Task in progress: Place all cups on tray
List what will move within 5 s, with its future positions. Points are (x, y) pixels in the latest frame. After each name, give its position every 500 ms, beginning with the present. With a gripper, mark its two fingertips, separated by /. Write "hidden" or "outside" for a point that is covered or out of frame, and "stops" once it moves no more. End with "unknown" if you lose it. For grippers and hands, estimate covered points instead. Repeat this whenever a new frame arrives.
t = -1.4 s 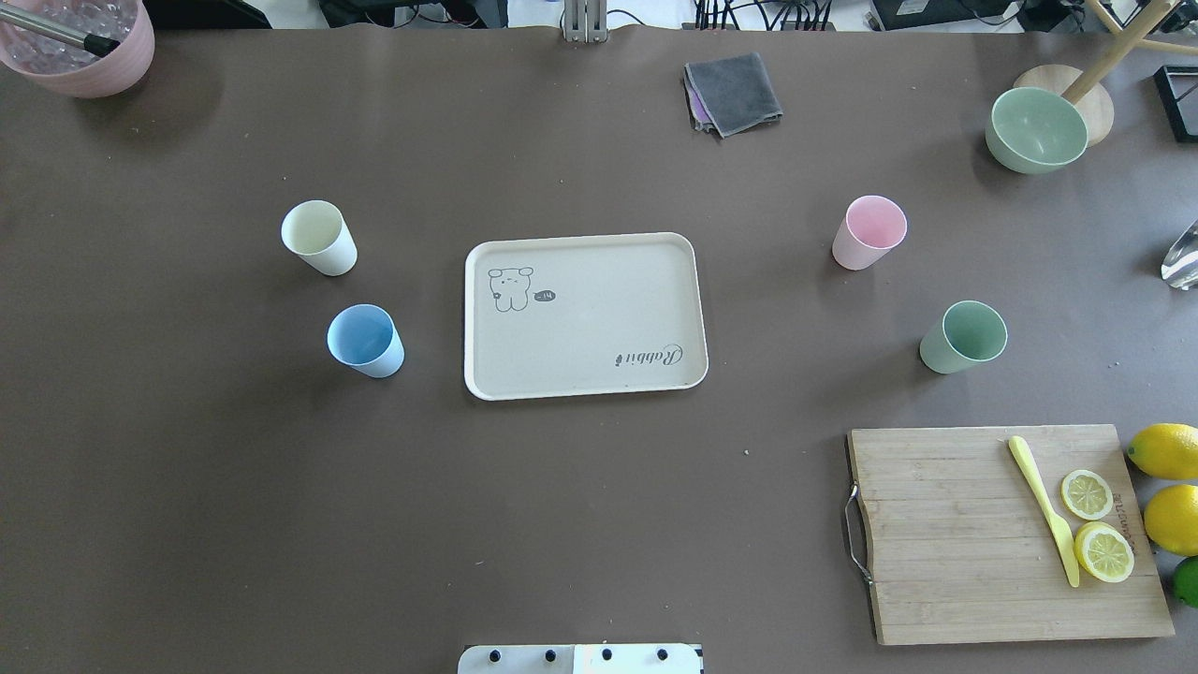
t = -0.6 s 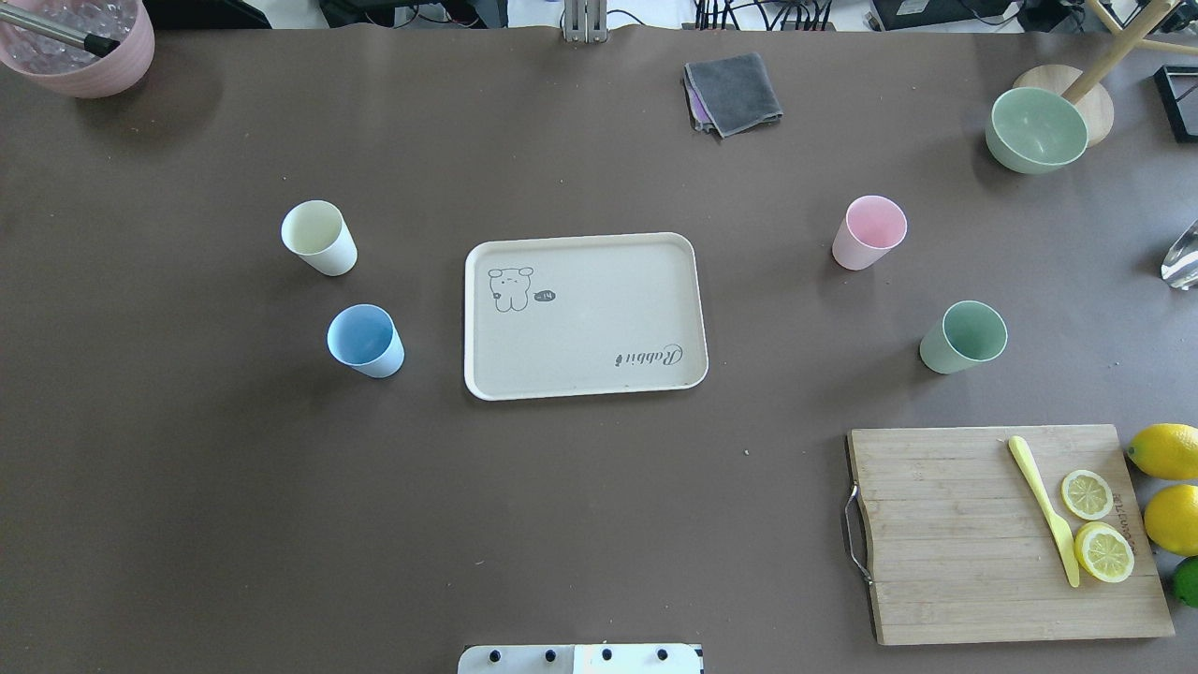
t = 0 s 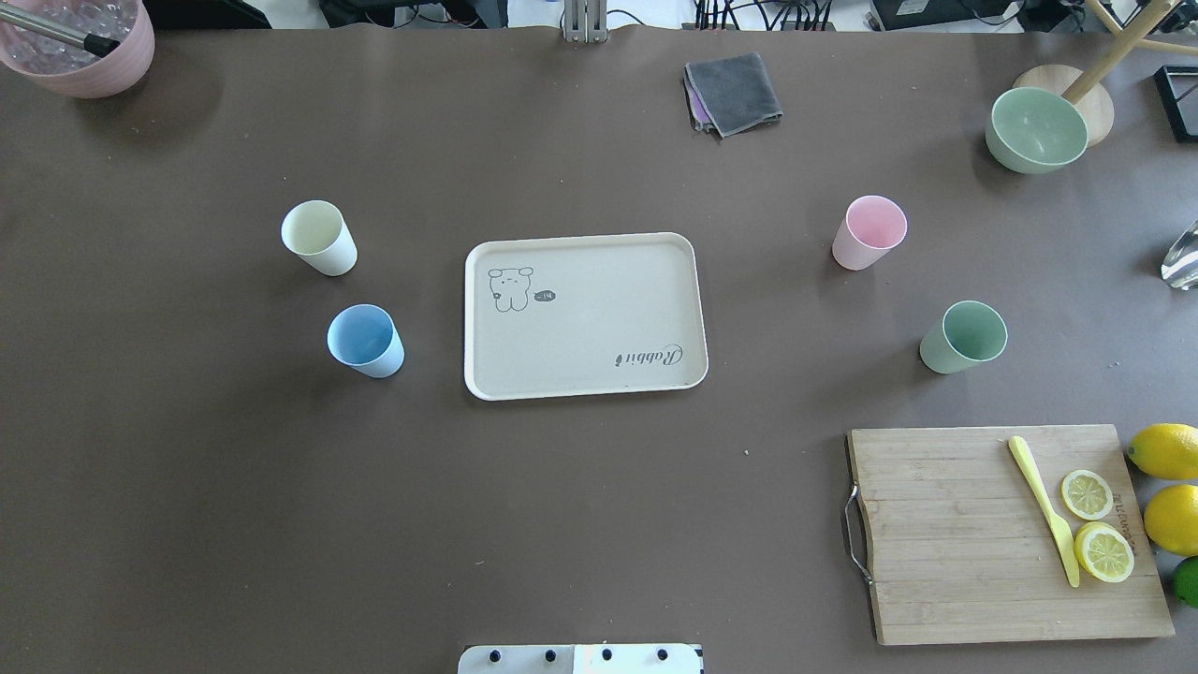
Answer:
green cup: (964, 337) (964, 337) (964, 337) (964, 337) (964, 337) (964, 337) (964, 337) (964, 337) (964, 337) (962, 336) (934, 321)
robot's left gripper: outside outside outside outside outside (10, 227)/(80, 216) (98, 232)/(167, 218) (119, 227)/(188, 213) (126, 225)/(195, 210) stops
robot's right gripper: outside outside outside outside outside (1164, 257)/outside (1087, 264)/(1154, 266) (1000, 279)/(1068, 282) (976, 321)/(1043, 322) (965, 338)/(1028, 338) (950, 322)/(965, 323)

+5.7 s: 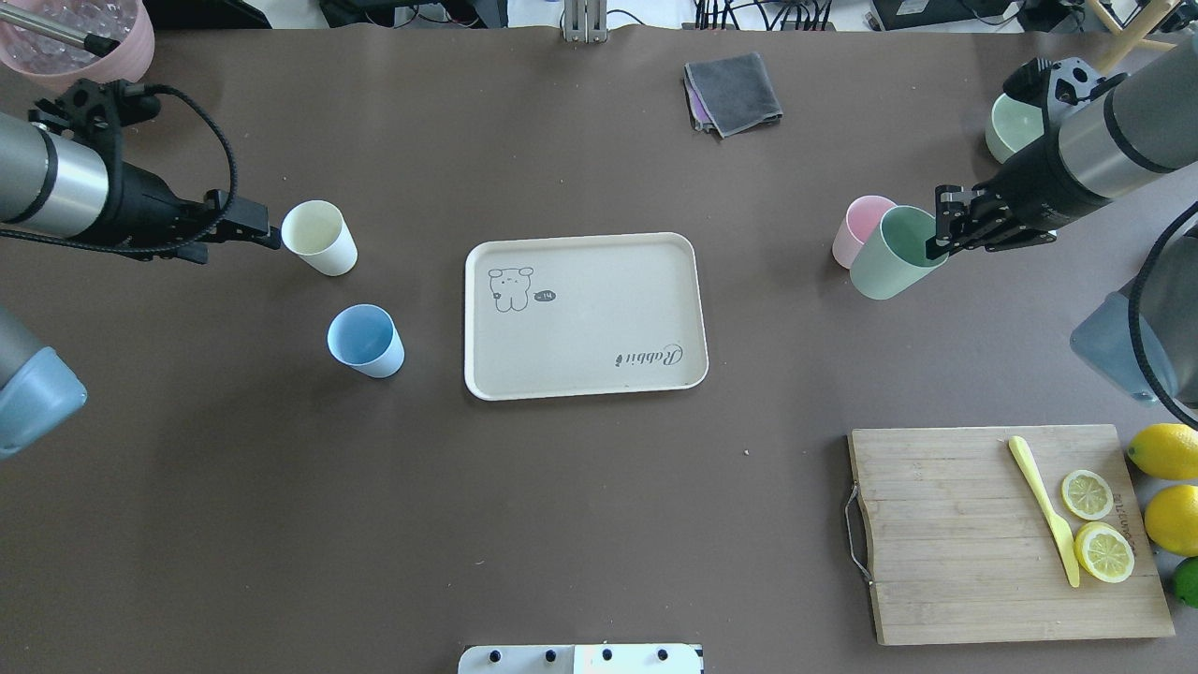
green cup: (898, 253) (866, 237) (820, 240) (751, 278) (711, 296) (681, 300) (659, 310) (657, 327) stops
blue cup: (365, 341) (365, 341) (365, 341) (366, 341) (373, 328) (388, 295) (414, 269) (447, 260) (482, 272) (508, 307) (518, 335)
robot's left gripper: (209, 256)/(277, 243) (285, 313)/(352, 304) (290, 326)/(356, 318) (306, 334)/(363, 328) (344, 343)/(377, 340) (360, 309)/(362, 309) (387, 275)/(389, 275) (418, 263)/(421, 263) (458, 280)/(460, 280) (481, 313)/(483, 313) (491, 339)/(493, 339)
robot's right gripper: (928, 252)/(931, 253) (903, 230)/(906, 231) (848, 238)/(850, 238) (780, 279)/(783, 280) (741, 294)/(743, 294) (713, 295)/(715, 296) (686, 308)/(688, 308) (671, 312)/(693, 317) (676, 221)/(747, 244) (798, 133)/(875, 146) (874, 120)/(949, 124)

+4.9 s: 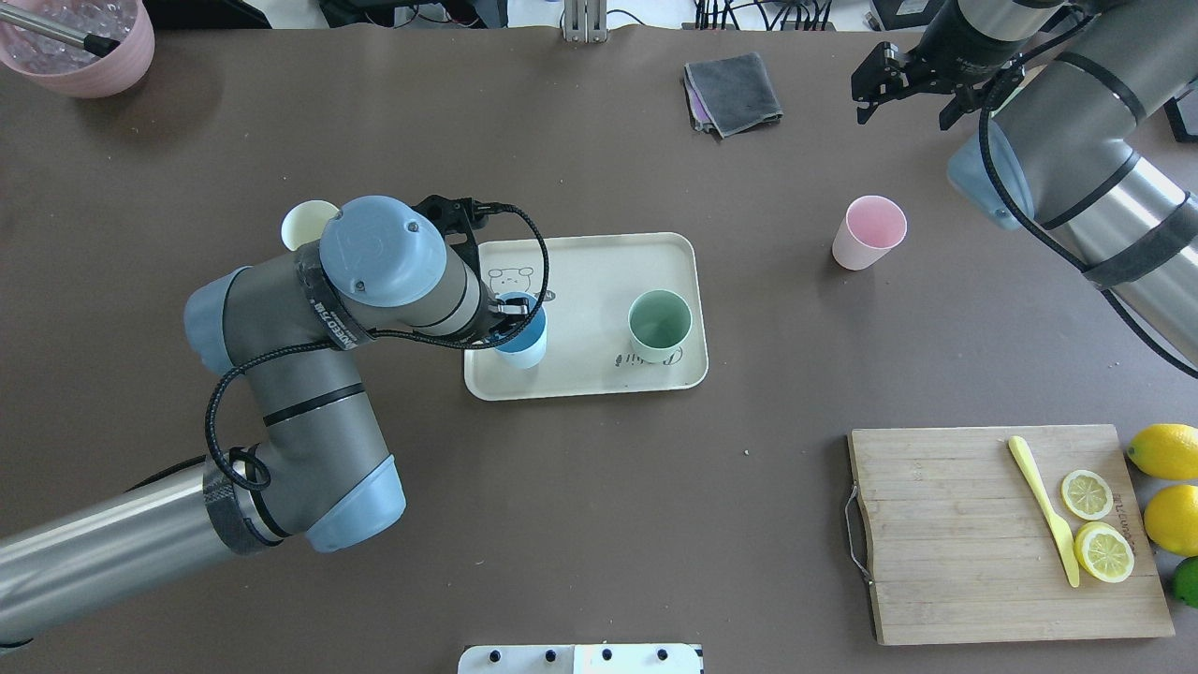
pink cup: (869, 232) (869, 232) (869, 232) (869, 232) (855, 213) (841, 191) (795, 154) (741, 173) (712, 202) (685, 226) (662, 241)
cream cup: (320, 238) (320, 238) (320, 238) (320, 238) (320, 238) (320, 238) (320, 238) (320, 238) (320, 238) (327, 227) (346, 196)
robot's left gripper: (490, 335)/(492, 334) (488, 339)/(509, 337) (428, 283)/(500, 275) (364, 217)/(442, 213) (332, 182)/(411, 180) (289, 159)/(367, 161) (250, 162)/(322, 171) (241, 182)/(306, 191) (253, 205)/(316, 214) (274, 227)/(321, 235) (313, 201)/(314, 202)
robot's right gripper: (863, 119)/(939, 124) (898, 140)/(969, 143) (888, 182)/(955, 186) (867, 212)/(932, 217) (868, 228)/(902, 230) (866, 193)/(868, 193) (823, 154)/(825, 155) (769, 177)/(772, 177) (740, 206)/(742, 207) (710, 231)/(712, 232) (688, 244)/(690, 244)

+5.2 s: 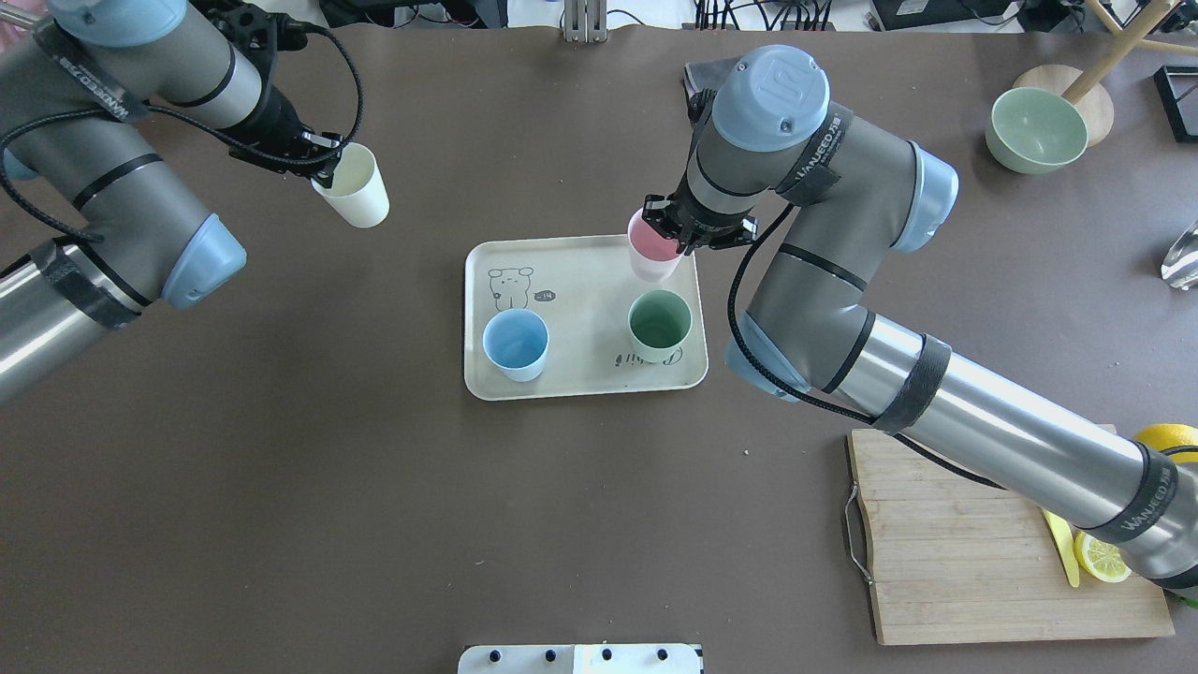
cream cup: (352, 185) (414, 184) (476, 205) (519, 256) (528, 277) stops
robot's left gripper: (327, 182)/(329, 182) (391, 160)/(393, 160) (450, 206)/(451, 206) (492, 255)/(494, 255) (500, 268)/(504, 268) (428, 200)/(494, 200) (236, 109)/(311, 122) (45, 114)/(117, 139) outside/(28, 177) outside outside
robot's right gripper: (683, 246)/(685, 246) (674, 246)/(677, 247) (668, 185)/(723, 204) (707, 136)/(775, 161) (746, 123)/(814, 148) (810, 118)/(878, 141) (966, 129)/(1033, 142) (1155, 210)/outside outside outside outside

